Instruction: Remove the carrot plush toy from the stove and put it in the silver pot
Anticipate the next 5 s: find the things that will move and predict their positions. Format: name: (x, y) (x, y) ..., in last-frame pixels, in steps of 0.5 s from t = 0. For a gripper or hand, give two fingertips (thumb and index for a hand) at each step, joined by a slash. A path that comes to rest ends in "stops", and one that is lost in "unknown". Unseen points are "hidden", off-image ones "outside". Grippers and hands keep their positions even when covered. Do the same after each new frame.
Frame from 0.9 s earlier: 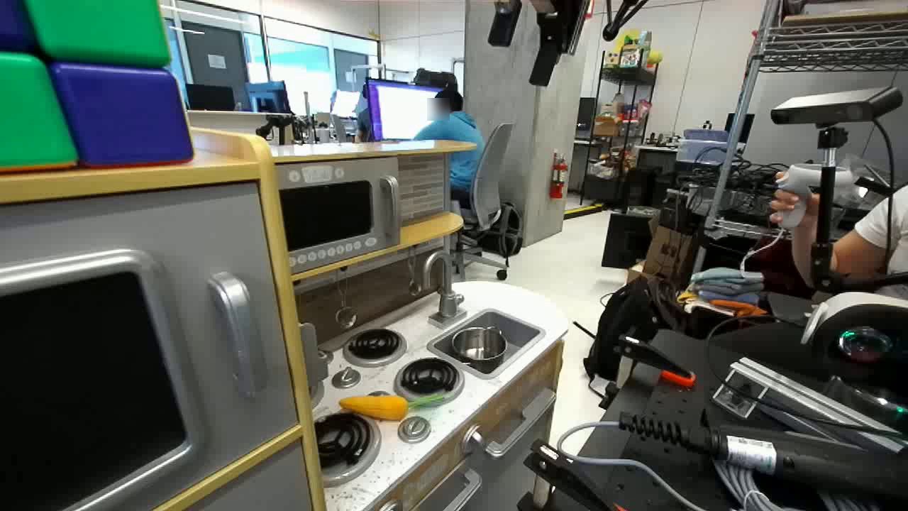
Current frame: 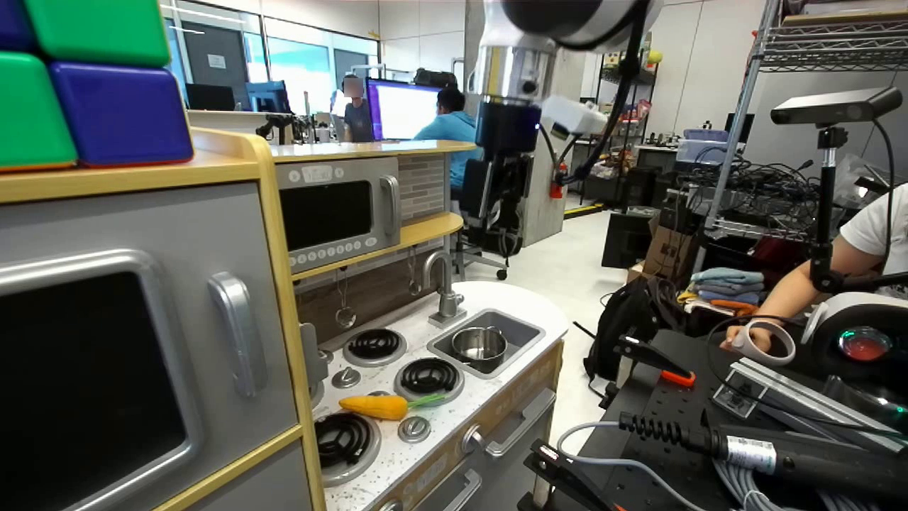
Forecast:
orange carrot plush toy: (387, 406) (387, 406) (387, 406) (387, 406) (387, 406) (387, 406) (387, 406) (387, 406) (389, 401) (398, 362) (423, 332)
human hand holding controller: (742, 328)/(725, 343) (778, 259)/(770, 276) (807, 199)/(802, 215) (791, 203)/(751, 200) (779, 249)/(745, 251) (768, 298)/(742, 308) (761, 334)/(741, 349) (772, 336)/(749, 346) (771, 330)/(747, 340) (754, 292)/(739, 303) (749, 273)/(737, 283)
gripper: (505, 228)/(479, 243) (481, 251)/(455, 272) (484, 255)/(477, 280) (478, 272)/(489, 293) (469, 278)/(477, 303) (416, 335)/(417, 374) (395, 364)/(390, 407) (386, 377)/(376, 419) (393, 404)/(383, 434) (386, 407)/(383, 415) (440, 314)/(440, 314)

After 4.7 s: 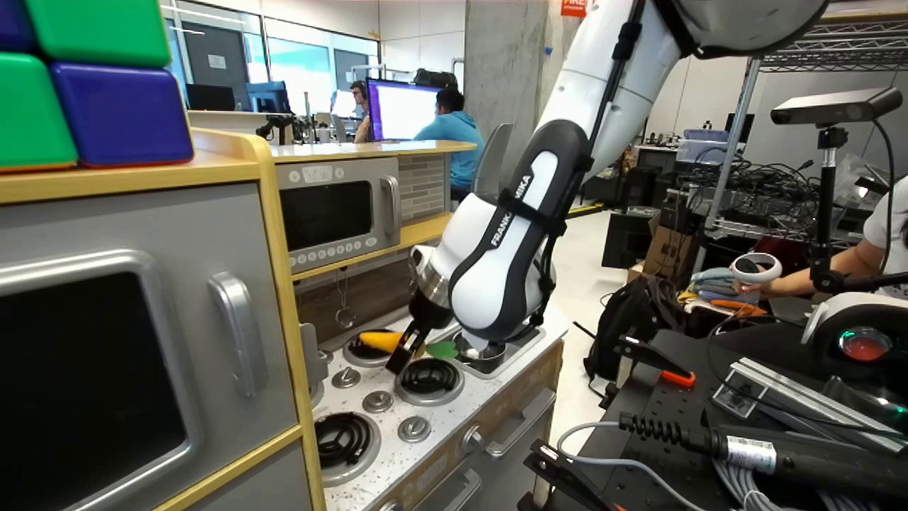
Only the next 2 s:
orange carrot plush toy: (403, 343) (441, 322) (479, 300) (477, 348) (477, 348)
human hand holding controller: (746, 274)/(735, 285) (751, 271)/(739, 282) (756, 269)/(744, 278) (769, 247)/(756, 256) (776, 221)/(760, 228)
gripper: (399, 365)/(399, 366) (471, 298)/(471, 298) (492, 294)/(485, 299) (479, 291)/(458, 302) (488, 291)/(465, 301)

